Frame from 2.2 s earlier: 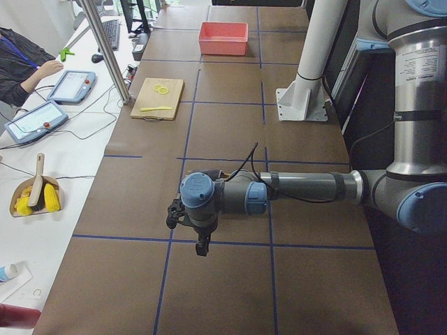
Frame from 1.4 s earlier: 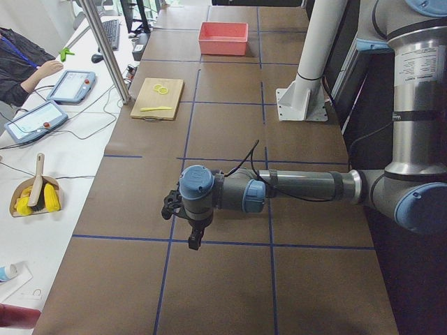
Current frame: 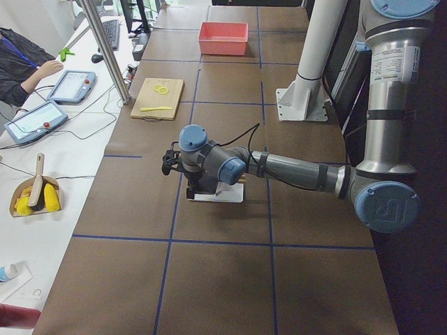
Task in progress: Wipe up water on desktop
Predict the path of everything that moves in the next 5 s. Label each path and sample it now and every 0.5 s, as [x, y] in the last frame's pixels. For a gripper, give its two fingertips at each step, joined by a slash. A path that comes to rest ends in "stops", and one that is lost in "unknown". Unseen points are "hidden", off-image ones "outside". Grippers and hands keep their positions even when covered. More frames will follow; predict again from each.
dark gray cloth: [205, 182] [205, 182] [205, 182] [205, 182] [204, 181] [202, 170] [200, 159] [198, 148] [196, 120] [200, 98] [205, 76]
robot's left gripper: [193, 196]/[198, 176] [199, 191]/[202, 171] [201, 190]/[204, 171] [203, 185]/[205, 174] [203, 180]/[204, 177] [204, 174]/[204, 174] [204, 165]/[204, 164] [197, 141]/[197, 141] [196, 110]/[195, 110] [201, 79]/[200, 79] [206, 61]/[205, 61]
robot's right gripper: [232, 6]/[231, 1] [232, 6]/[231, 1] [232, 6]/[231, 1] [232, 6]/[231, 1] [232, 6]/[231, 1] [232, 6]/[231, 1] [230, 6]/[228, 1] [225, 9]/[220, 4] [221, 16]/[213, 12] [215, 29]/[205, 25] [214, 43]/[203, 40]

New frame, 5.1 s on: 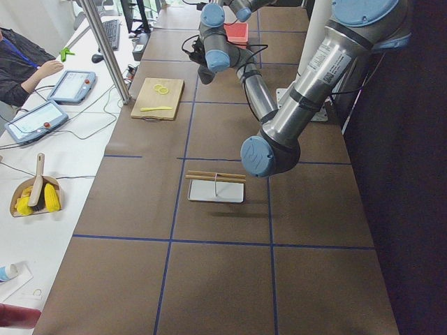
dark gray cloth: [206, 73] [209, 67] [213, 61] [217, 59] [219, 60] [221, 61] [221, 63] [221, 65] [221, 67] stops
robot's left gripper: [206, 60]/[206, 60] [210, 50]/[210, 50] [213, 48]/[212, 47] [219, 46]/[218, 46] [219, 46]/[219, 46] [222, 48]/[217, 45] [228, 67]/[215, 54] [225, 94]/[217, 79] [214, 122]/[215, 108] [195, 169]/[205, 154] [201, 217]/[208, 195]
robot's right gripper: [215, 45]/[203, 41] [224, 54]/[211, 50] [230, 56]/[216, 52] [230, 57]/[217, 53] [226, 58]/[221, 57] [224, 58]/[223, 57] [223, 59]/[223, 58] [219, 57]/[218, 57] [217, 51]/[217, 51] [219, 50]/[219, 50] [222, 54]/[222, 54]

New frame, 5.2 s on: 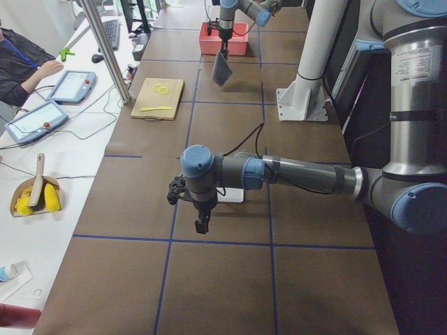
dark gray cloth: [221, 70] [223, 74] [221, 80] [219, 86] [219, 87] [221, 81] [220, 84] [220, 87] [220, 91] [220, 89] [218, 76]
robot's left gripper: [205, 230]/[212, 206] [209, 242]/[215, 218] [208, 241]/[215, 217] [207, 240]/[214, 216] stops
robot's right gripper: [224, 58]/[224, 57] [228, 62]/[228, 62] [227, 70]/[227, 70] [228, 91]/[228, 90] [231, 85]/[231, 85] [233, 68]/[233, 68] [234, 60]/[234, 59] [230, 79]/[230, 78] [233, 93]/[234, 93] [233, 86]/[233, 86] [233, 66]/[233, 65]

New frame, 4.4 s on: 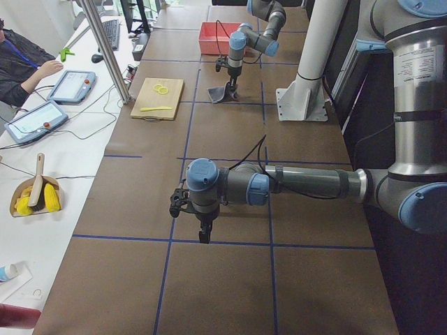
dark gray cloth: [221, 94] [219, 80] [217, 66] [215, 52] [212, 31] [215, 20] [223, 23] [225, 31] [226, 38] stops
robot's right gripper: [233, 91]/[233, 91] [233, 71]/[233, 71] [231, 57]/[231, 56] [221, 42]/[221, 42] [213, 18]/[213, 18] [222, 6]/[221, 6] [228, 9]/[227, 9] [228, 11]/[227, 8] [229, 7]/[227, 0] [234, 1]/outside [236, 3]/outside

